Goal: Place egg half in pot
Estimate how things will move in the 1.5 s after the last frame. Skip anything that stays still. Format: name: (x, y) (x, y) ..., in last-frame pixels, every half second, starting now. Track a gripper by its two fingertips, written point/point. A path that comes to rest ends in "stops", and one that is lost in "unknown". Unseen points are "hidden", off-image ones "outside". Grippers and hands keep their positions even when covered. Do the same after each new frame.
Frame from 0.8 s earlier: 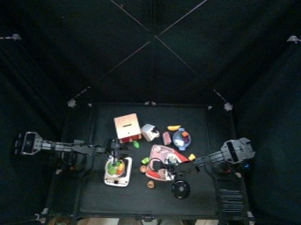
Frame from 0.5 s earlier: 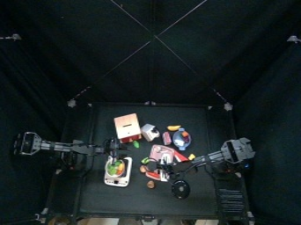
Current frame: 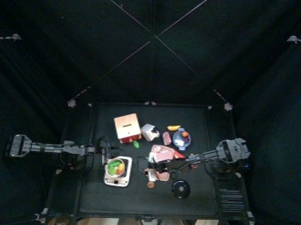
robot's right gripper: (141, 172)/(142, 163) (122, 174)/(122, 165) (117, 171)/(118, 162) (117, 172)/(118, 161)

